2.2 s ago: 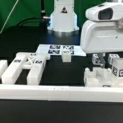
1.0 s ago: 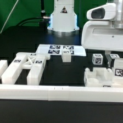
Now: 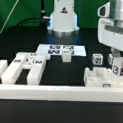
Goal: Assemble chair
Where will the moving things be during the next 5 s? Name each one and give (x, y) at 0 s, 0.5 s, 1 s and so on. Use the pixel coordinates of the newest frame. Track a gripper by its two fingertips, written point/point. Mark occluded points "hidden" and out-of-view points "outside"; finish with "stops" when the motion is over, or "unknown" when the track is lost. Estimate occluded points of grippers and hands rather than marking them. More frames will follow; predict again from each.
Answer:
white chair leg: (119, 69) (118, 70) (118, 70) (118, 70) (118, 70) (118, 70) (118, 70) (117, 70) (117, 70) (116, 71) (116, 71)
white chair seat: (104, 79) (104, 79) (104, 79) (104, 79) (104, 79) (104, 79) (103, 79) (103, 79) (102, 78) stops
gripper: (119, 65)/outside (116, 63)/outside (111, 64)/outside (107, 65)/outside (110, 66)/outside (107, 63)/outside (107, 64)/outside (112, 64)/outside (113, 63)/outside (111, 62)/(122, 64) (105, 60)/outside

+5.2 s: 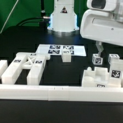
gripper: (105, 57)/outside (97, 39)/outside (95, 40)/(121, 41) (86, 42)/(110, 43) (83, 42)/(106, 42) (71, 46)/(92, 46) (56, 47)/(75, 48) (57, 49)/(76, 49) (61, 49)/(80, 47) (60, 51)/(78, 49) (58, 52)/(75, 50)

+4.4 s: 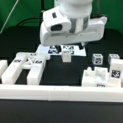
white chair leg: (66, 55) (66, 55) (66, 55) (66, 55) (67, 55) (72, 49) (74, 46) (75, 47) (77, 48) (78, 52) (80, 55)
gripper: (61, 51)/(79, 48) (58, 51)/(75, 50) (58, 54)/(75, 54) (59, 56)/(76, 56) (63, 57)/(72, 56) (68, 50)/(76, 50) (69, 46)/(78, 45) (70, 47)/(80, 47) (69, 49)/(79, 49) (75, 47)/(86, 47) (76, 47)/(88, 48)

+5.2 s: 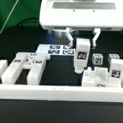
white chair leg: (82, 55) (87, 57) (92, 60) (93, 62) (91, 65) (91, 67) (90, 68) (89, 68) stops
gripper: (76, 47)/(89, 47) (82, 49)/(94, 49) (86, 52)/(98, 52) (88, 55)/(99, 56) (86, 58)/(97, 58) (86, 60)/(98, 60) (80, 60)/(103, 61) (77, 54)/(103, 55) (74, 50)/(101, 51) (78, 54)/(104, 53) (79, 56)/(104, 53)

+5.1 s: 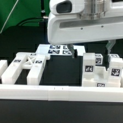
white chair leg: (115, 70) (115, 70) (115, 70) (116, 70) (119, 69) (119, 69) (119, 69) (119, 69) (119, 69) (119, 69) (118, 68)
white chair seat: (101, 78) (101, 78) (101, 78) (102, 78) (104, 78) (104, 78) (104, 78) (104, 78) (104, 78) (104, 78) (103, 78)
white chair leg: (89, 68) (89, 68) (89, 68) (89, 68) (92, 67) (93, 67) (95, 67) (95, 67) (95, 67) (95, 67) (94, 67)
gripper: (77, 57)/(103, 54) (75, 59)/(100, 57) (83, 59)/(94, 58) (85, 57)/(96, 59) (90, 57)/(99, 60) (92, 57)/(98, 61) (98, 58)/(100, 62) (96, 56)/(103, 65) (92, 57)/(107, 65) (86, 59)/(110, 64) (84, 60)/(110, 62)

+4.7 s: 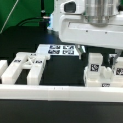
white chair leg: (119, 69) (118, 68) (117, 68) (117, 68) (118, 69) (120, 70) (121, 71) stops
white chair leg: (95, 67) (94, 66) (92, 66) (92, 66) (93, 66) (95, 68) (95, 69) stops
gripper: (85, 60)/(110, 64) (84, 61)/(110, 61) (87, 61)/(99, 61) (87, 61)/(98, 61) (86, 60)/(97, 62) (86, 59)/(94, 62) (87, 60)/(93, 62) (82, 58)/(102, 63) (79, 60)/(105, 62) (82, 62)/(108, 62) (84, 62)/(103, 61)

